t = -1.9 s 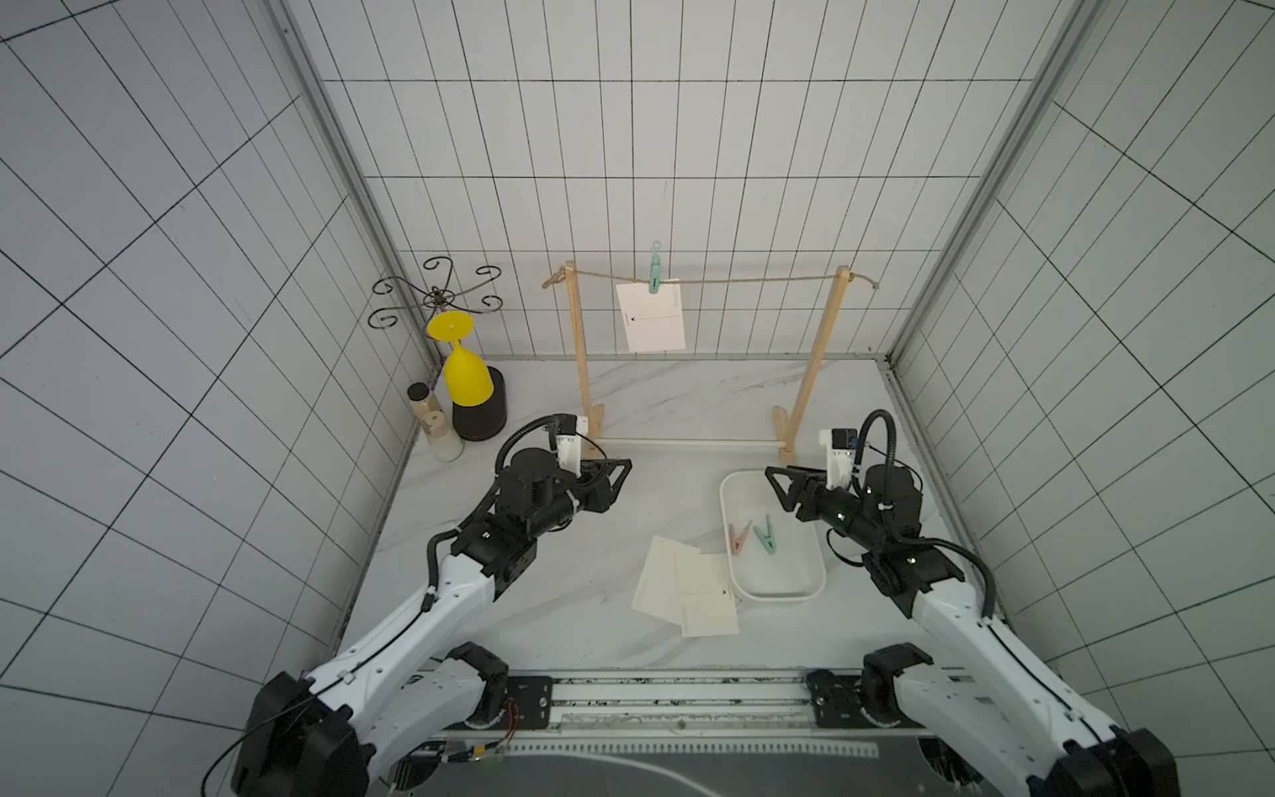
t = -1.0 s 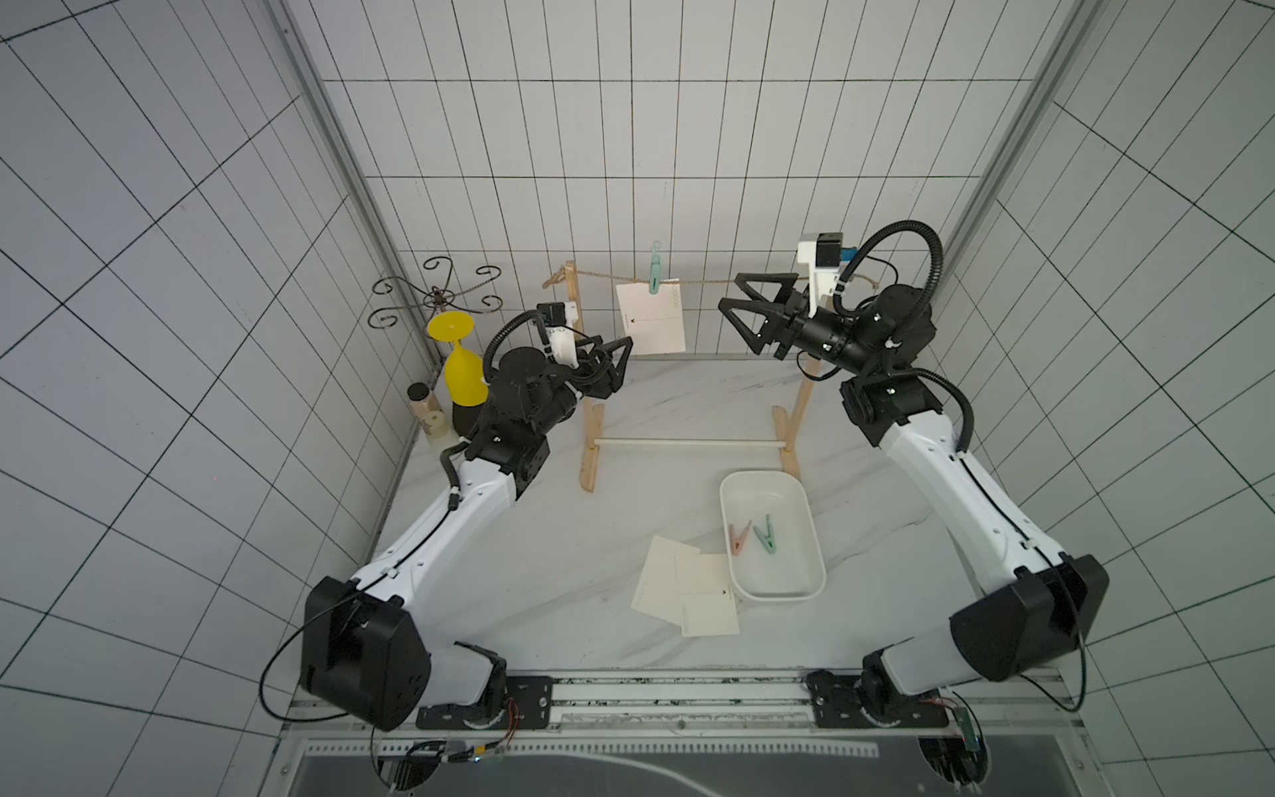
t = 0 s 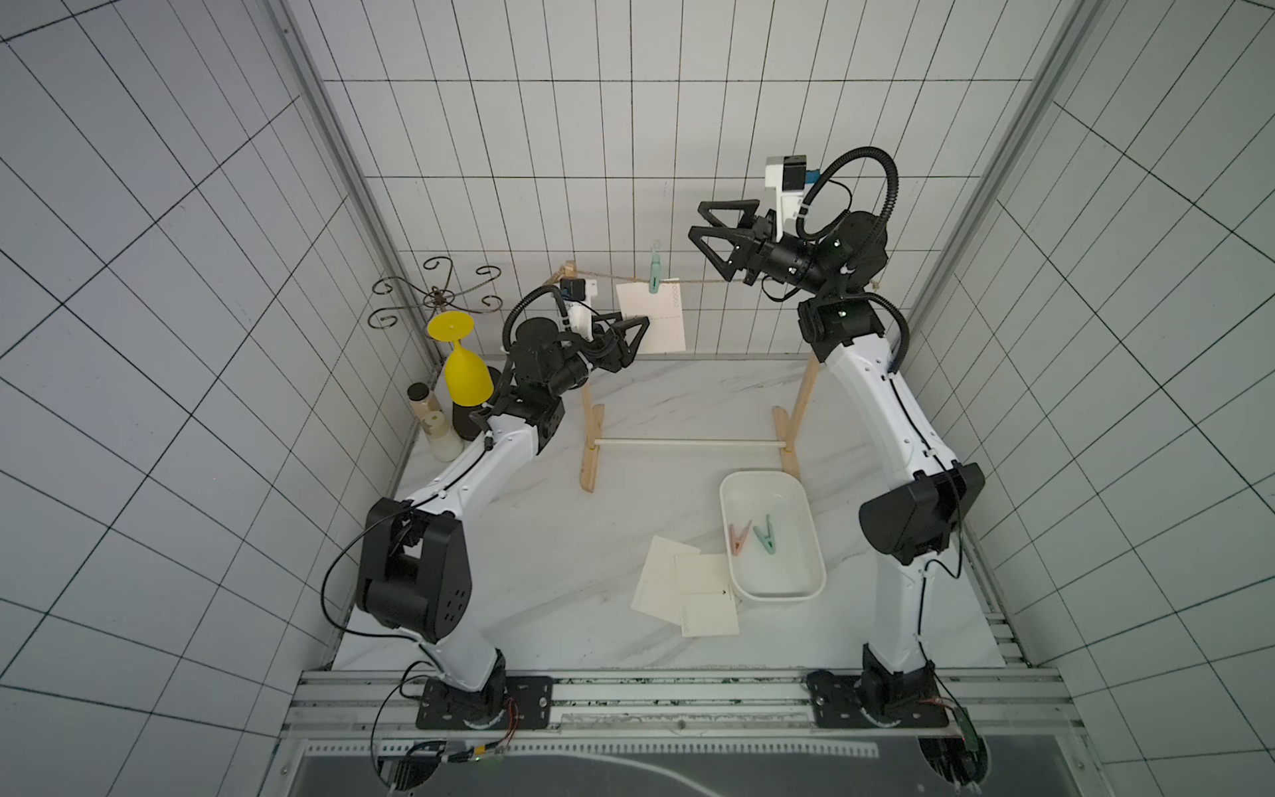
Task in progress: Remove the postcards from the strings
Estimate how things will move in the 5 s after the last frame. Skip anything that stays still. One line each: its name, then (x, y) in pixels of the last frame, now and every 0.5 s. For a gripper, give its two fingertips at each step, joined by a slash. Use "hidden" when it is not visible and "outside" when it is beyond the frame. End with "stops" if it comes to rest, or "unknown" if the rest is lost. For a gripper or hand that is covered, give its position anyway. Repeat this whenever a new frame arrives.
robot's left gripper: (623, 316)/(647, 321) (633, 318)/(650, 323) (640, 319)/(651, 323) (642, 324)/(651, 327) (648, 325)/(648, 326) (649, 333)/(650, 333) (648, 339)/(649, 339) stops
robot's right gripper: (692, 229)/(700, 206) (688, 230)/(695, 210) (673, 234)/(683, 214) (670, 231)/(683, 212) (664, 245)/(679, 225) (658, 260)/(674, 240) (646, 281)/(663, 257) (643, 291)/(656, 264) (638, 299)/(648, 272) stops

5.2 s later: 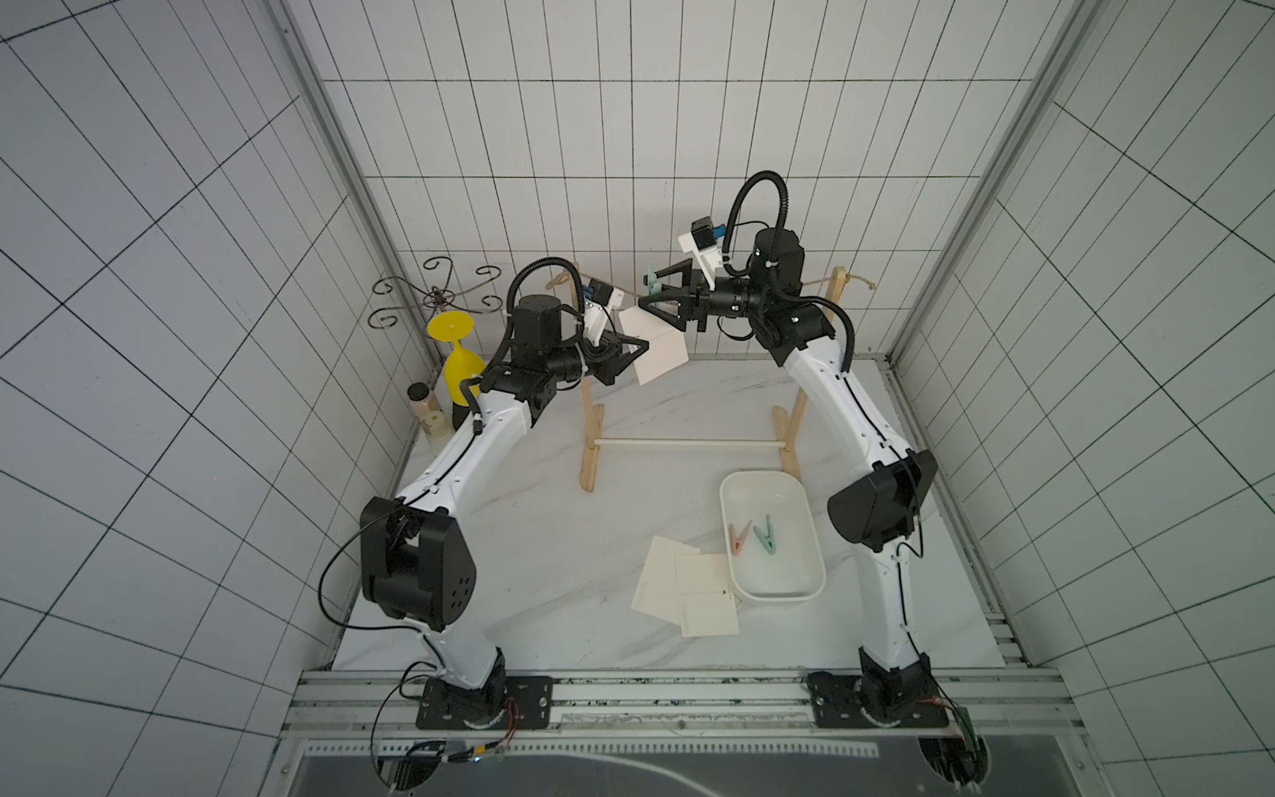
cream postcard: (653, 343) (655, 343) (655, 343) (655, 343) (655, 345) (656, 351) (657, 358) (649, 396) (664, 501) (671, 550) (678, 562)
teal clothespin: (651, 293) (651, 295) (651, 297) (651, 297) (652, 300) (655, 293) (672, 265) (720, 321) (756, 461) (759, 532) (755, 550)
robot's left gripper: (648, 346)/(649, 346) (649, 347)/(650, 348) (649, 348)/(650, 348) (649, 348)/(650, 348) (650, 349)/(651, 349) (650, 358)/(651, 358) (654, 369)/(654, 369) (646, 407)/(647, 407) (660, 518)/(660, 519) (665, 558)/(665, 558) (657, 559)/(670, 560)
robot's right gripper: (639, 302)/(644, 282) (640, 304)/(643, 284) (643, 302)/(644, 286) (643, 301)/(644, 287) (646, 295)/(647, 289) (650, 286)/(652, 280) (668, 251)/(671, 244) (719, 308)/(723, 301) (748, 457)/(753, 454) (752, 515)/(757, 513) (750, 525)/(769, 524)

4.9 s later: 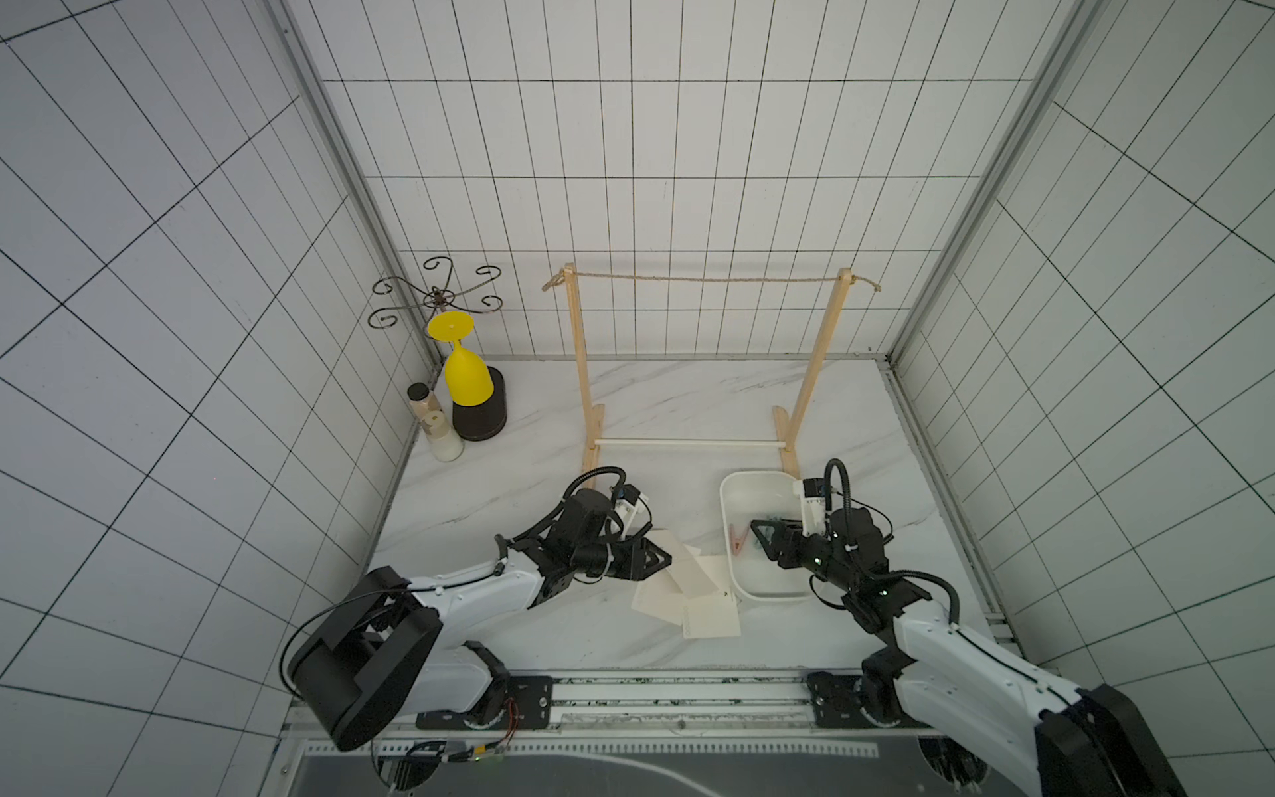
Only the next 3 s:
robot's left gripper: (659, 560)/(670, 561) (608, 507)/(628, 507) (496, 444)/(542, 429) (464, 468)/(508, 452) (475, 454)/(518, 443) (492, 455)/(535, 450) (493, 453)/(541, 449)
robot's right gripper: (751, 525)/(767, 525) (753, 515)/(786, 515) (805, 448)/(856, 453) (849, 449)/(902, 464) (841, 458)/(893, 471) (831, 457)/(880, 466) (829, 456)/(879, 463)

